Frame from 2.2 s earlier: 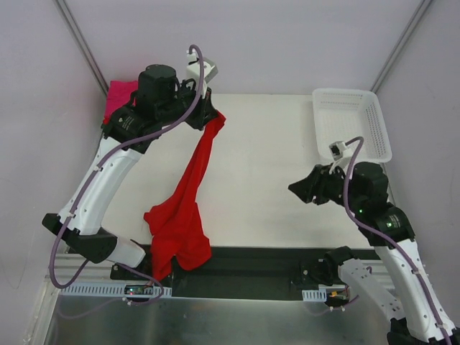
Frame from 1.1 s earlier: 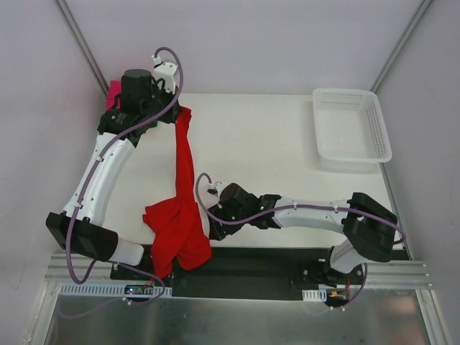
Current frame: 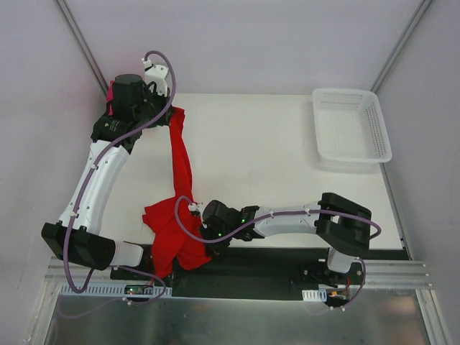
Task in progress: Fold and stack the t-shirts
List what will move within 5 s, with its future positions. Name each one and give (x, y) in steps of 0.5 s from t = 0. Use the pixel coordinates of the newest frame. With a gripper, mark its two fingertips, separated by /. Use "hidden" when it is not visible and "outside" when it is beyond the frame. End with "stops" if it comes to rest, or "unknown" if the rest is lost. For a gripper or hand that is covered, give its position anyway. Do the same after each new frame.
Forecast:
red t-shirt: (178, 212) (191, 207) (225, 193) (235, 177) (230, 173) (226, 169) (222, 166) (213, 166) (212, 169) stops
robot's left gripper: (174, 109)/(175, 109) (174, 110)/(175, 110) (174, 112)/(174, 112) (164, 111)/(164, 111) (145, 109)/(145, 109) (125, 109)/(126, 109) (109, 110)/(110, 110) (118, 109)/(118, 109) (138, 111)/(139, 111) stops
robot's right gripper: (207, 255)/(207, 255) (228, 227)/(228, 227) (268, 189)/(268, 189) (286, 171)/(286, 171) (293, 168)/(293, 168) (297, 167)/(297, 167) (302, 166)/(302, 166) (292, 167)/(306, 166) (261, 180)/(275, 177) (242, 194)/(254, 191) (235, 190)/(246, 187)

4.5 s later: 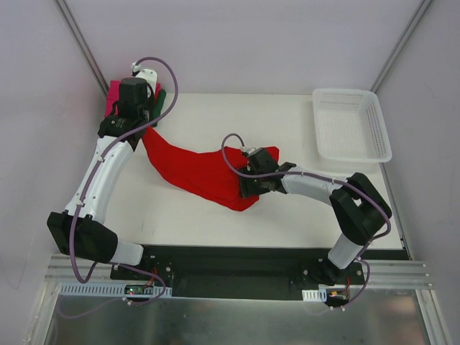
red t-shirt: (211, 171) (211, 171) (211, 171) (211, 171) (213, 170) (228, 171) (250, 187) (276, 225) (269, 244) (253, 219) (253, 185)
robot's left gripper: (139, 111)/(139, 111) (139, 112)/(139, 112) (138, 112)/(138, 112) (138, 112)/(138, 113) (138, 113)/(138, 113) (156, 116)/(157, 116) (151, 127)/(151, 128) (135, 182)/(135, 182) (128, 198)/(128, 199) (173, 144)/(173, 144) (163, 132)/(163, 133)
robot's right gripper: (240, 195)/(251, 192) (235, 189)/(246, 186) (234, 191)/(245, 188) (239, 190)/(240, 189) (247, 185)/(247, 185) (293, 119)/(293, 119) (368, 146)/(368, 146) (398, 183)/(398, 183) (408, 182)/(408, 182) (327, 123)/(327, 123) (345, 113)/(345, 113)

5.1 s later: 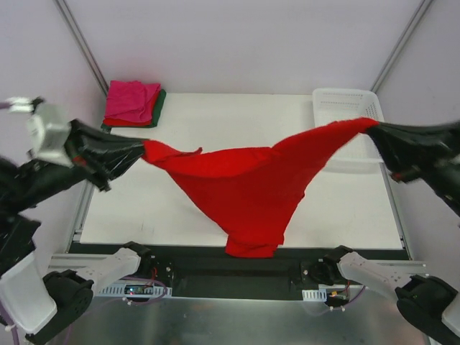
red t-shirt: (253, 180) (277, 278) (254, 232) (245, 210) (247, 190) (251, 204) (252, 210) (238, 204) (233, 197) (229, 179) (234, 158)
robot's left gripper: (152, 140)/(153, 141) (64, 250)/(65, 251) (182, 103)/(182, 104) (186, 133)/(187, 133) (184, 106)/(184, 106) (109, 157)/(110, 158) (120, 126)/(121, 127) (175, 139)/(176, 139) (175, 130)/(176, 130) (170, 104)/(171, 104) (158, 72)/(159, 73)
robot's right gripper: (368, 122)/(368, 122) outside (321, 94)/(321, 94) (292, 117)/(292, 117) (310, 104)/(310, 104) (439, 143)/(439, 143) (405, 108)/(405, 108) (304, 120)/(304, 120) (299, 106)/(299, 106) (300, 91)/(300, 91) (339, 69)/(339, 69)

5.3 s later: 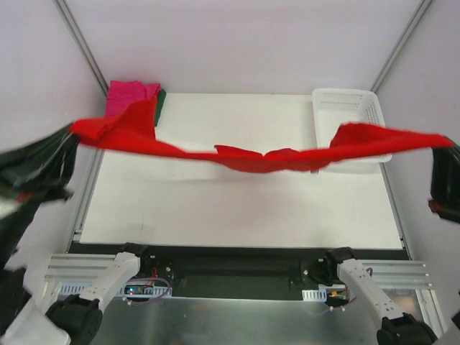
red t-shirt: (246, 147) (247, 223) (236, 178) (258, 107) (257, 235) (257, 239) (257, 238) (257, 237) (241, 217) (228, 201) (227, 193)
robot's left gripper: (83, 115)/(84, 116) (103, 134)/(104, 134) (173, 83)/(174, 83) (111, 94)/(112, 94) (72, 162)/(73, 163) (163, 72)/(163, 72) (120, 84)/(121, 84) (58, 186)/(59, 187) (136, 55)/(137, 55) (177, 127)/(177, 127) (177, 109)/(177, 109)
robot's right gripper: (435, 129)/(435, 129) (409, 122)/(409, 122) (321, 84)/(321, 84) (418, 95)/(418, 95) (446, 127)/(446, 127) (338, 71)/(338, 71) (395, 79)/(395, 79) outside (382, 65)/(382, 65) (303, 115)/(303, 115) (298, 101)/(298, 101)

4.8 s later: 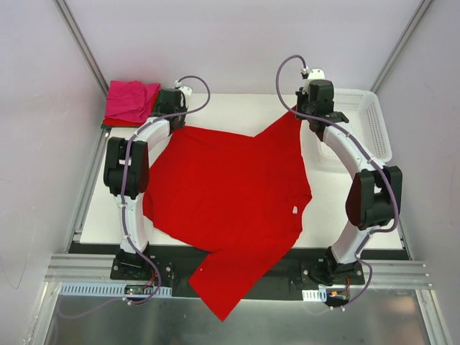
red t-shirt: (229, 198) (225, 191) (223, 189) stops
robot's left gripper: (177, 120)/(177, 121) (178, 104)/(178, 104) (165, 97)/(185, 105) (170, 92)/(194, 101) (178, 133)/(198, 139) (197, 134)/(199, 135) (202, 135)/(202, 135) (197, 142)/(198, 142) (194, 143)/(194, 143) stops
robot's right gripper: (300, 108)/(300, 108) (297, 100)/(297, 100) (287, 101)/(308, 99) (287, 109)/(311, 106) (278, 170)/(278, 170) (262, 189)/(262, 189) (255, 186)/(255, 186) (256, 189)/(256, 189) (258, 187)/(258, 187) (274, 181)/(274, 181) (277, 178)/(277, 178)

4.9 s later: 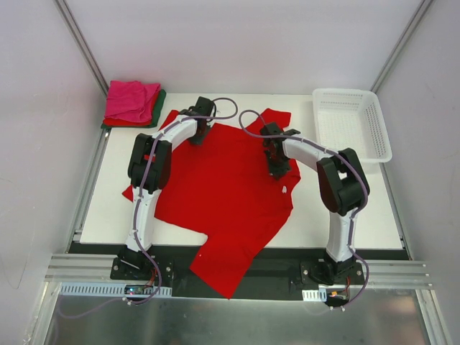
red t-shirt: (220, 188) (221, 187) (222, 184) (222, 184) (222, 184) (222, 182) (226, 178) (233, 174) stops
robot's left gripper: (193, 143)/(193, 143) (193, 144)/(193, 144) (196, 144)/(197, 144) (199, 144)/(199, 144) (196, 143)/(196, 143) (185, 139)/(185, 139) (185, 137)/(186, 138) (184, 139)/(184, 139) (181, 139)/(181, 139) (180, 130)/(181, 130) (192, 137)/(192, 137)
robot's right gripper: (277, 178)/(277, 178) (278, 173)/(278, 173) (289, 163)/(289, 163) (292, 159)/(292, 159) (267, 159)/(267, 159) (261, 171)/(261, 171) (266, 167)/(266, 167) (277, 163)/(277, 163) (281, 164)/(281, 164) (271, 162)/(271, 162) (261, 182)/(261, 182)

